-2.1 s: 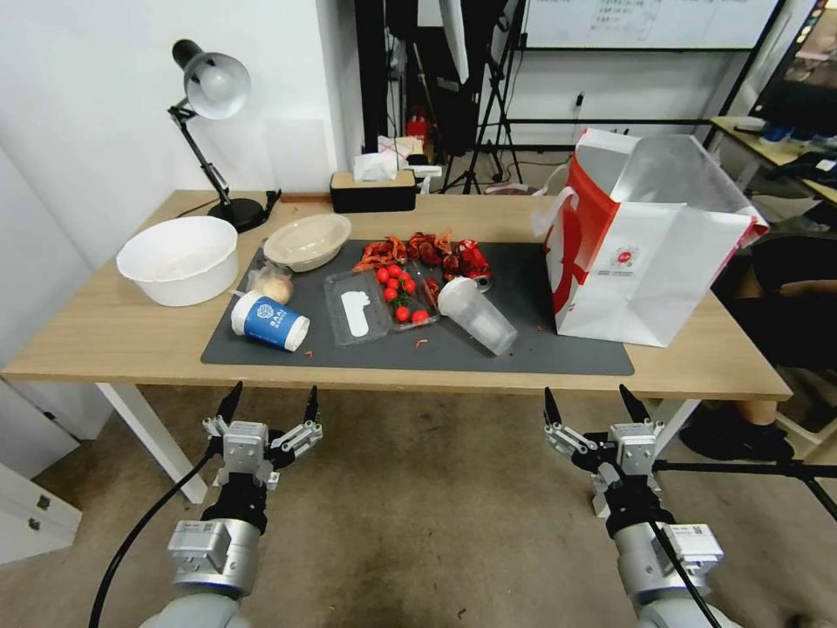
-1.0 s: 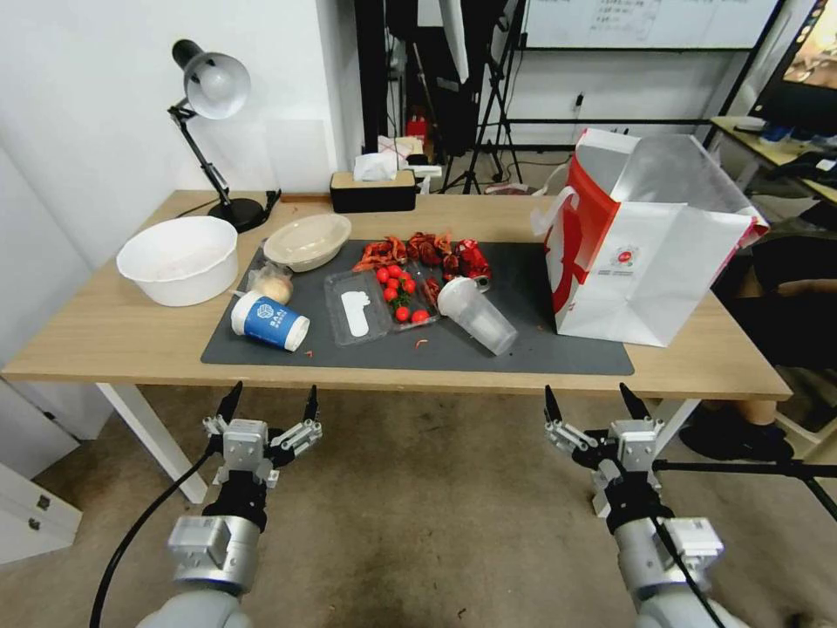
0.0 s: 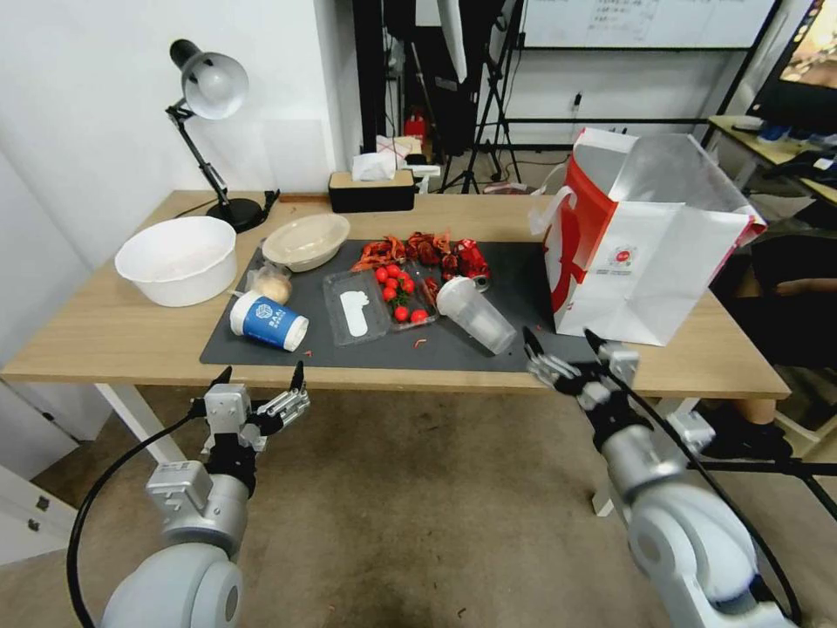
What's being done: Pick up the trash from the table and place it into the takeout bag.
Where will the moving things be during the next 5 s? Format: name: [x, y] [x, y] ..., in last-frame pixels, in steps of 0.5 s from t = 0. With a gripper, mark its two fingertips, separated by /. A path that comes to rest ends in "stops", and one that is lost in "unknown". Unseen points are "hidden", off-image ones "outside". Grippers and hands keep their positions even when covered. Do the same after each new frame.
clear plastic cup with white lid: [477, 315] [477, 315] [477, 315] [476, 315] [475, 311] [533, 197] [680, 98] [692, 131] hidden hidden hidden
robot's right gripper: [577, 322]/[520, 323] [537, 304]/[488, 308] [511, 306]/[465, 308] [503, 320]/[461, 321] [490, 320]/[471, 321] [508, 228]/[504, 227] [684, 114]/[682, 113] [695, 156]/[673, 146] [687, 130]/[638, 106] [601, 214]/[545, 222] [605, 350]/[536, 359]

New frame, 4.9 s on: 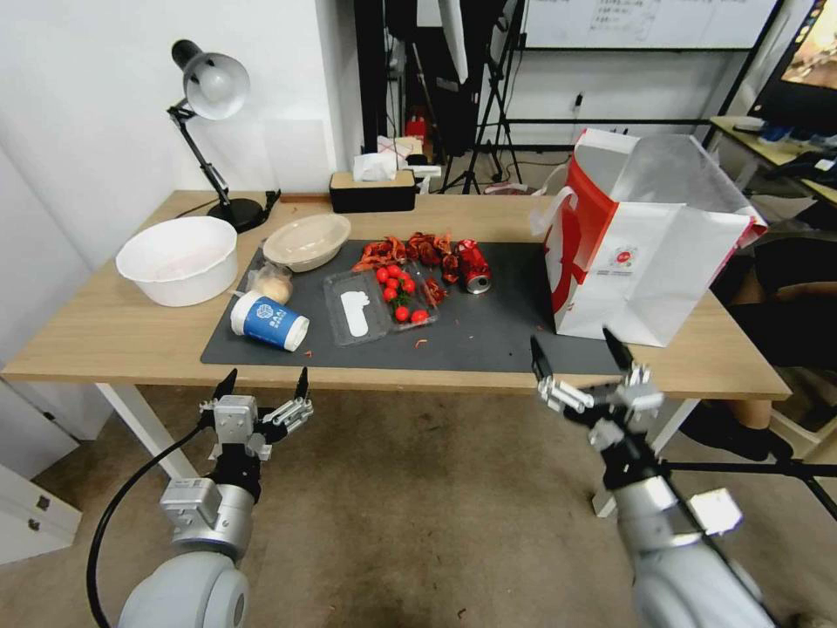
crushed red soda can: [473, 266] [473, 266] [473, 266] [473, 266] [473, 266] [473, 266] [475, 245] [478, 194] [518, 138] [668, 76] hidden
robot's right gripper: [602, 328]/[533, 339] [598, 394]/[533, 398] [593, 366]/[529, 364] [541, 298]/[489, 292] [514, 280]/[466, 274] [507, 272]/[461, 266] [493, 275]/[463, 271] [492, 256]/[467, 252] [536, 138]/[509, 132] [700, 122]/[665, 111] [707, 156]/[648, 137]

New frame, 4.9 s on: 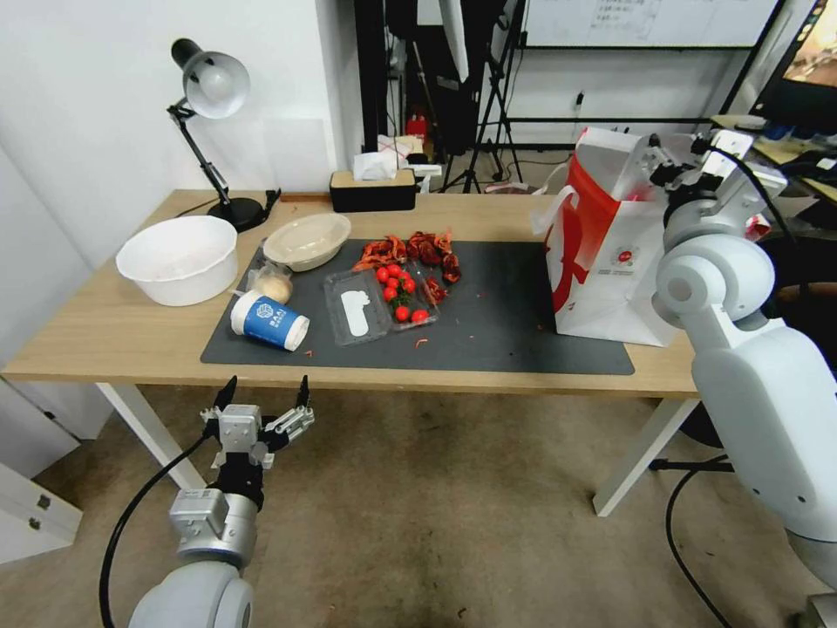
robot's left gripper: [239, 379]/[306, 378] [239, 379]/[307, 379] [242, 379]/[309, 380] [243, 380]/[309, 381] [245, 379]/[311, 381] [252, 374]/[316, 375] [250, 357]/[307, 345] [249, 334]/[296, 309] [245, 330]/[293, 307] [252, 323]/[283, 311] [265, 318]/[268, 317]
robot's right gripper: [706, 153]/[652, 136] [681, 123]/[621, 104] [592, 234]/[525, 249] [608, 342]/[536, 348] [606, 393]/[538, 393] [604, 398]/[538, 397] [603, 395]/[537, 393] stops

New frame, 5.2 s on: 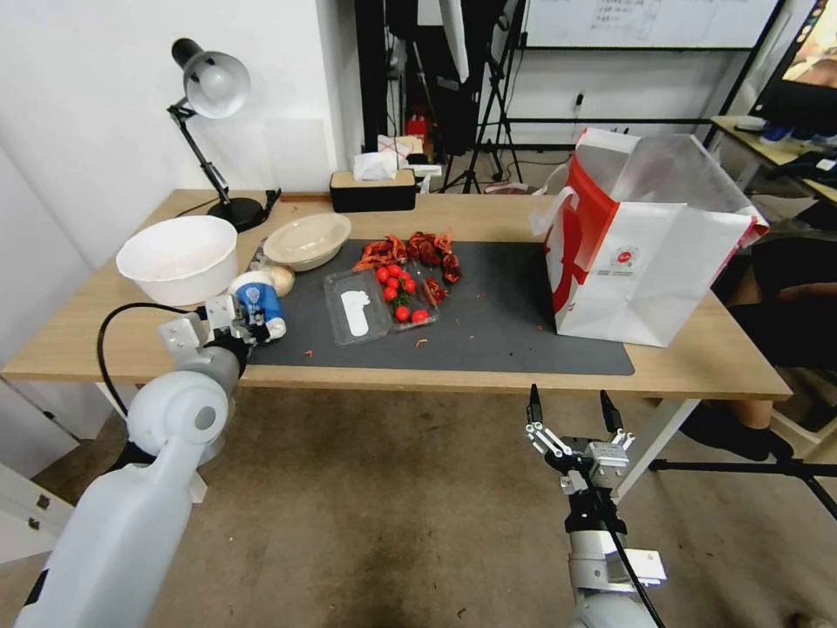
blue and white paper cup: [259, 306] [318, 238] [413, 185] [532, 143] [629, 137] [656, 160] [664, 182] hidden hidden hidden hidden
robot's left gripper: [263, 314]/[263, 314] [317, 239]/[317, 239] [429, 192]/[429, 192] [528, 154]/[528, 154] [637, 144]/[637, 144] [654, 152]/[660, 154] [637, 147]/[669, 161] [579, 130]/[634, 152] [449, 148]/[495, 163] [367, 188]/[411, 200] [295, 225]/[342, 237]

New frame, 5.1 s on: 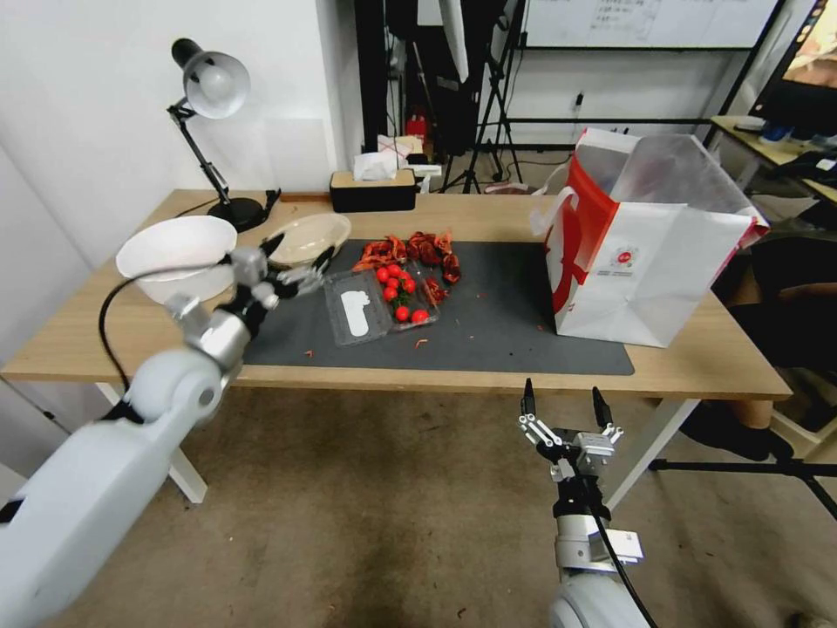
robot's left gripper: [281, 245]/[329, 256] [216, 295]/[270, 300] [191, 353]/[250, 358] [195, 373]/[253, 377] [210, 349]/[267, 354] [235, 314]/[286, 319] [235, 291]/[283, 296] [247, 277]/[293, 281] [259, 278]/[294, 282] [262, 279]/[292, 283] [272, 279]/[278, 280]

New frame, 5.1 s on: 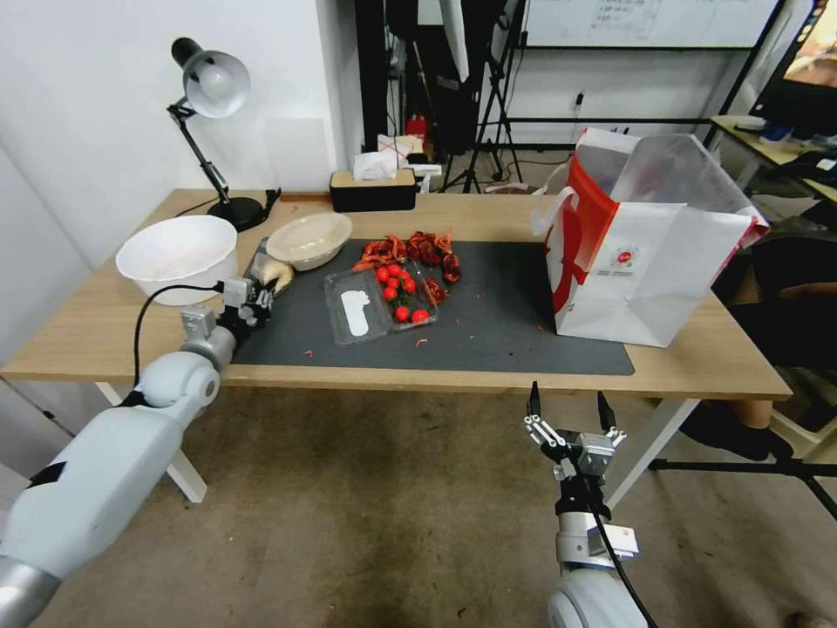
plastic-wrapped bun: [273, 275] [279, 255] [342, 214] [452, 170] [575, 126] [632, 137] [654, 148] hidden hidden hidden hidden
robot's left gripper: [272, 278]/[276, 278] [262, 277]/[264, 277] [327, 225]/[329, 226] [461, 170]/[463, 172] [579, 133]/[582, 135] [629, 144]/[631, 146] [643, 151]/[655, 160] [622, 143]/[661, 174] [523, 133]/[569, 164] [422, 168]/[465, 192] [330, 212]/[372, 231]

